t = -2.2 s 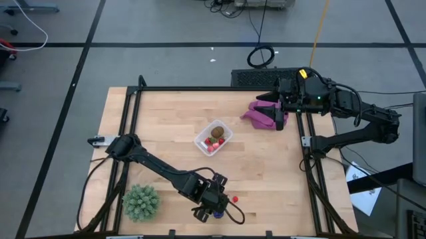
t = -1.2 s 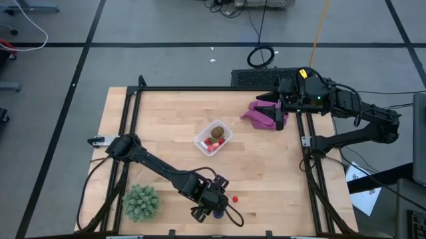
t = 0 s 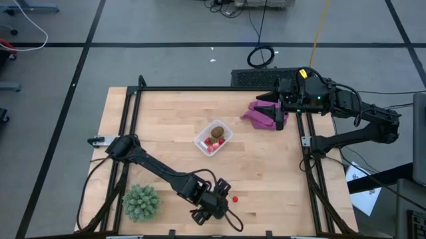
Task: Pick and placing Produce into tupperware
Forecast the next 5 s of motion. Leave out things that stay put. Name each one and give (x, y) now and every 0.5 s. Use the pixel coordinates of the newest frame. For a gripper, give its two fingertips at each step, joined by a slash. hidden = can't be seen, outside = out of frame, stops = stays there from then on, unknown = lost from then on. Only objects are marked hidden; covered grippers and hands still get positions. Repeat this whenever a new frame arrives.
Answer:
robot's left gripper: (225, 200)/(216, 212) (223, 202)/(212, 216) (222, 205)/(210, 218) (223, 209)/(210, 220) (225, 211)/(212, 221) (226, 209)/(212, 218) (226, 210)/(213, 220) (227, 211)/(214, 221) (226, 211)/(214, 220) (223, 211)/(216, 217) (227, 196)/(220, 203)
robot's right gripper: (254, 107)/(256, 98) (254, 107)/(256, 98) (254, 107)/(256, 98) (252, 106)/(255, 98) (245, 108)/(248, 100) stops

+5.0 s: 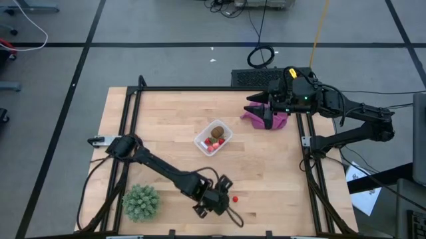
robot's left gripper: (227, 196)/(220, 203) (227, 161)/(222, 172) (228, 141)/(226, 152) (219, 132)/(218, 143) (194, 99)/(196, 109) (181, 85)/(185, 94) (184, 91)/(186, 101) stops
robot's right gripper: (244, 107)/(247, 99) (248, 107)/(249, 98) (255, 106)/(256, 97) (254, 114)/(255, 105) (239, 134)/(239, 123) (226, 141)/(225, 131) (229, 148)/(229, 139) (229, 152)/(230, 144) (231, 154)/(234, 143) (231, 153)/(235, 142) (228, 154)/(231, 143)

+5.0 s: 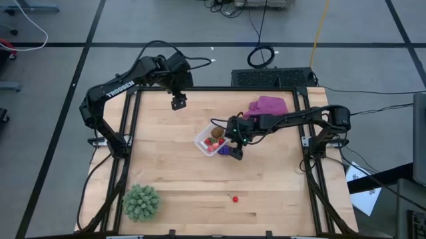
purple toy grapes: (224, 150) (224, 150) (224, 150) (224, 150) (224, 150) (224, 151) (224, 154) (224, 157) stops
robot's right gripper: (228, 154)/(231, 143) (227, 152)/(230, 141) (226, 152)/(229, 141) (226, 155)/(230, 144) (226, 158)/(230, 147) (225, 157)/(228, 146) (224, 158)/(227, 148) (224, 163)/(227, 152) stops

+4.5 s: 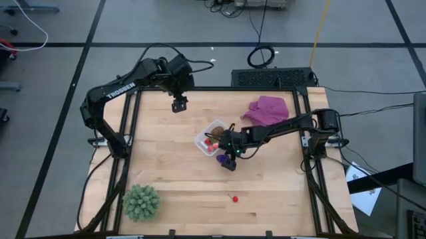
purple toy grapes: (223, 159) (222, 158) (222, 156) (221, 156) (221, 156) (221, 156) (221, 157) (221, 158) (220, 159) (218, 155) (213, 145)
robot's right gripper: (221, 165)/(225, 154) (221, 164)/(225, 153) (220, 162)/(224, 150) (220, 162)/(224, 151) (218, 164)/(221, 152) (219, 163)/(221, 153) (220, 164)/(222, 156) (220, 165)/(222, 158) (221, 166)/(223, 158) (219, 165)/(220, 157) (210, 145)/(211, 138)

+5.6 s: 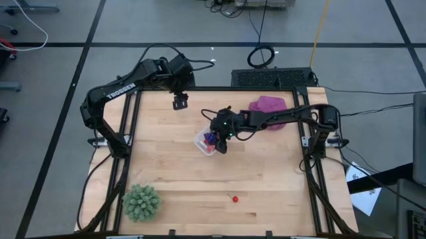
robot's left gripper: (186, 86)/(188, 97) (186, 86)/(188, 97) (187, 86)/(188, 96) (187, 86)/(188, 96) (187, 86)/(188, 96) (187, 86)/(188, 96) (186, 91)/(187, 102) (186, 96)/(188, 107) (189, 103)/(191, 114) stops
robot's right gripper: (209, 143)/(211, 135) (211, 142)/(213, 135) (213, 142)/(214, 135) (212, 142)/(214, 135) (212, 143)/(214, 134) (209, 139)/(210, 129) (231, 152)/(233, 142) (235, 179)/(238, 167) (233, 195)/(234, 183) (234, 195)/(236, 184) (234, 200)/(236, 189)

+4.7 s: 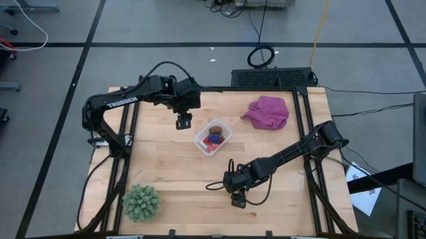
robot's right gripper: (233, 197)/(235, 186) (234, 201)/(236, 190) (233, 204)/(236, 192) (234, 204)/(236, 192) (236, 202)/(239, 191) (240, 202)/(243, 190) (238, 201)/(241, 190) (236, 202)/(239, 191) (235, 201)/(238, 192) stops

